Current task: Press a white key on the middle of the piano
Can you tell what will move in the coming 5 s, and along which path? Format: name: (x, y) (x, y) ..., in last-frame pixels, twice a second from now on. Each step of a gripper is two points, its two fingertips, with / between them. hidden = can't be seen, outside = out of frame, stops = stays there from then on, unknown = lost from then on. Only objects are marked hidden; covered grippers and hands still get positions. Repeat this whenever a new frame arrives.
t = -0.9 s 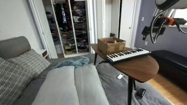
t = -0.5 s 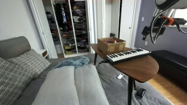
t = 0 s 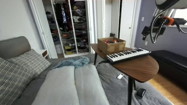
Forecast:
gripper: (154, 40)/(144, 40) (154, 40)/(144, 40) (149, 42)/(140, 43) (144, 48)/(139, 49) (139, 52)/(138, 52) (135, 52)/(135, 53) (134, 53)/(134, 53) (134, 54)/(134, 54) stops

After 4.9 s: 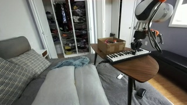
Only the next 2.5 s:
gripper: (133, 55)/(133, 55) (132, 54)/(132, 54) (132, 54)/(132, 54) (132, 50)/(132, 50) (136, 45)/(131, 46) (139, 40)/(132, 42)

